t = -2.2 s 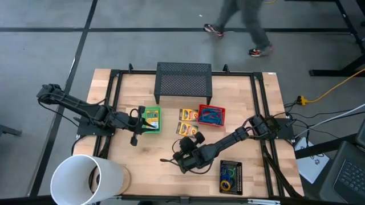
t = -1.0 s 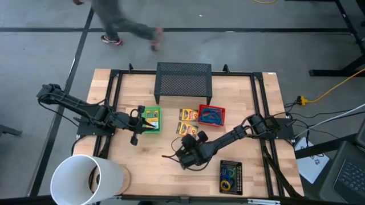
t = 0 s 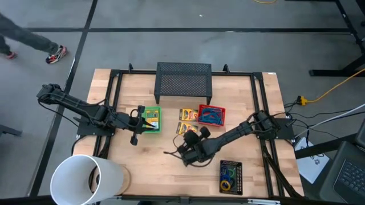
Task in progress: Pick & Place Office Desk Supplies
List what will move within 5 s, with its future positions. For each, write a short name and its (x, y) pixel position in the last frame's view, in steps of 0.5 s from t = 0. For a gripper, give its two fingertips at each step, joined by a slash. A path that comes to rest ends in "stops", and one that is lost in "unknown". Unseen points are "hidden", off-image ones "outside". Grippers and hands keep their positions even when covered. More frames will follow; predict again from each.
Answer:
yellow crayon box: (187, 130) (187, 128) (187, 128) (187, 128) (187, 128) (181, 135) (178, 136) stops
robot's right gripper: (188, 136)/(188, 136) (188, 137)/(188, 137) (185, 135)/(185, 135) (186, 135)/(186, 135) (189, 134)/(189, 134) (187, 138)/(187, 138) (187, 142)/(187, 142) (184, 168)/(186, 165) (174, 162)/(176, 155) (176, 157)/(177, 148) (175, 149)/(177, 141)

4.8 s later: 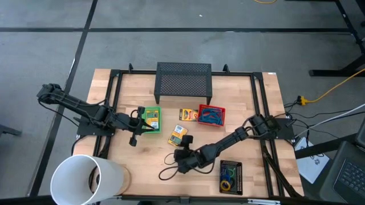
yellow crayon box: (177, 136) (177, 134) (177, 131) (170, 136) (171, 130) (161, 123) (152, 122) (152, 121) stops
robot's left gripper: (154, 128)/(154, 129) (154, 128)/(154, 129) (154, 128)/(154, 129) (155, 122)/(155, 123) (145, 102)/(146, 103) (134, 96)/(135, 97) (134, 96)/(135, 97) (134, 96)/(135, 98) (135, 97)/(135, 99) (136, 101)/(137, 103) (136, 102)/(137, 104)
robot's right gripper: (175, 153)/(177, 144) (176, 143)/(178, 137) (177, 139)/(177, 138) (168, 140)/(168, 140) (171, 133)/(171, 133) (157, 120)/(157, 119) (150, 124)/(150, 124) (151, 123)/(151, 123) (149, 130)/(151, 122) (162, 128)/(162, 127) (180, 123)/(180, 123)

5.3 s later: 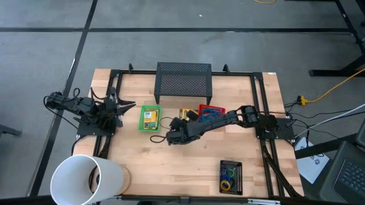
yellow crayon box: (189, 115) (189, 115) (189, 115) (189, 115) (189, 115) (189, 115) hidden hidden (181, 118) (175, 118) (178, 120)
robot's left gripper: (136, 103)/(137, 104) (137, 108)/(137, 109) (137, 104)/(137, 106) (126, 86)/(127, 87) (138, 100)/(139, 101) (146, 105)/(146, 106) (146, 105)/(146, 107) (146, 105)/(146, 107) (148, 104)/(149, 106) (151, 107)/(151, 109) (150, 108)/(150, 110)
robot's right gripper: (181, 122)/(181, 122) (188, 119)/(188, 119) (189, 120)/(189, 120) (188, 117)/(188, 117) (188, 117)/(188, 117) (188, 119)/(188, 119) (188, 120)/(188, 120) (183, 127)/(183, 127) (184, 125)/(184, 125) (177, 125)/(177, 125) (179, 132)/(179, 132)

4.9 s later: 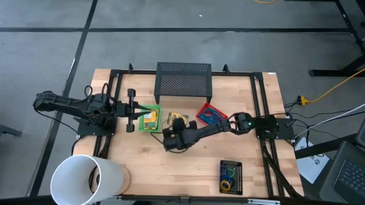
yellow crayon box: (177, 120) (179, 124) (180, 127) (181, 128) (181, 128) (181, 128) (181, 128) (181, 128) (180, 128) hidden hidden
robot's right gripper: (179, 129)/(179, 129) (180, 133)/(180, 133) (178, 131)/(178, 131) (179, 135)/(179, 135) (174, 140)/(174, 140) (171, 141)/(175, 138) (179, 138)/(185, 132) (178, 142)/(185, 134) (178, 135)/(184, 125) (177, 133)/(182, 123) (180, 137)/(185, 128)

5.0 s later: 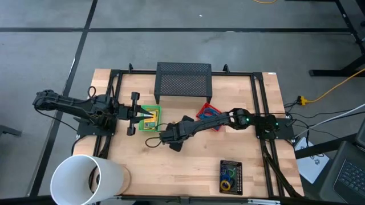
yellow crayon box: hidden hidden (160, 120) (157, 120) (154, 116) (155, 117) (154, 118) (153, 120) (152, 121) (149, 121) (149, 120)
robot's left gripper: (153, 113)/(153, 115) (153, 114)/(153, 116) (153, 114)/(153, 116) (153, 114)/(153, 116) (154, 114)/(154, 116) (149, 109)/(149, 111) (144, 113)/(143, 115) stops
robot's right gripper: (180, 137)/(185, 128) (181, 132)/(181, 131) (173, 126)/(173, 126) (168, 124)/(168, 124) (155, 120)/(155, 120) (157, 121)/(157, 121) (159, 119)/(159, 119) (159, 117)/(159, 117) (156, 120)/(156, 120) (153, 116)/(149, 113) (159, 106)/(156, 101)

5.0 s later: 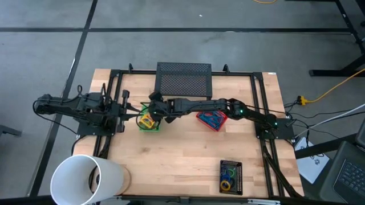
robot's left gripper: (145, 112)/(145, 114) (143, 115)/(142, 117) (145, 119)/(145, 120) (145, 117)/(145, 118) (147, 117)/(147, 118) (154, 117)/(154, 118) (158, 114)/(158, 115) (145, 116)/(145, 118) (140, 117)/(140, 118) stops
robot's right gripper: (159, 106)/(156, 101) (169, 108)/(167, 104) (172, 111)/(172, 111) (180, 109)/(180, 108) (180, 111)/(180, 111) (179, 112)/(179, 112) (175, 111)/(175, 111) (155, 142)/(155, 142) (137, 156)/(137, 156) (140, 177)/(139, 176) (147, 173)/(146, 172)

